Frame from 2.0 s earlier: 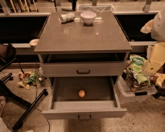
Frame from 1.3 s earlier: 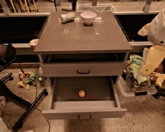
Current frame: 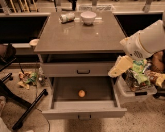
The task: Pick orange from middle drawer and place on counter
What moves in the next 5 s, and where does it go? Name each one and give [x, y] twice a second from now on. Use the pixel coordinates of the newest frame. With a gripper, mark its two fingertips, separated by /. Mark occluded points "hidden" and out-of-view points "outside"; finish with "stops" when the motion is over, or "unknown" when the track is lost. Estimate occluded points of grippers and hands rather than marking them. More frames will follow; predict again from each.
robot gripper: [110, 75]/[121, 43] [100, 83]/[111, 53] [92, 88]/[104, 60] [87, 92]/[99, 65] [84, 99]/[96, 73] [82, 104]/[94, 80] [81, 105]/[93, 82] [81, 103]/[93, 83] [81, 102]/[93, 85] [80, 101]/[93, 85] [78, 101]/[91, 86]

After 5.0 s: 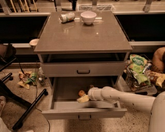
orange: [82, 94] [82, 94] [82, 94] [80, 94] [81, 94] [85, 94] [88, 94] [94, 94] [97, 93] [100, 90] [107, 83]
robot gripper: [78, 101]/[91, 86] [76, 101]/[89, 86] [75, 99]/[86, 88] [76, 97]/[82, 90] [78, 96]/[82, 90] [82, 96]/[86, 89] [84, 95]/[88, 89] [90, 96]/[94, 89] [93, 95]/[97, 88] [96, 92]/[100, 85] [103, 85]/[106, 78]

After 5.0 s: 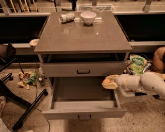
orange: [107, 83] [110, 79] [116, 72] [124, 65] [128, 61] [127, 52] [126, 42] [118, 35] [110, 27] [105, 30] [100, 34]
robot gripper: [103, 85]/[106, 78] [105, 81]/[109, 74] [112, 74]/[116, 67] [119, 68]/[123, 60] [123, 63]/[127, 55] [122, 53]/[126, 46] [120, 44]/[125, 36] [113, 36]/[118, 29] [105, 28]/[111, 22] [100, 30]/[105, 26] [96, 33]/[100, 30]

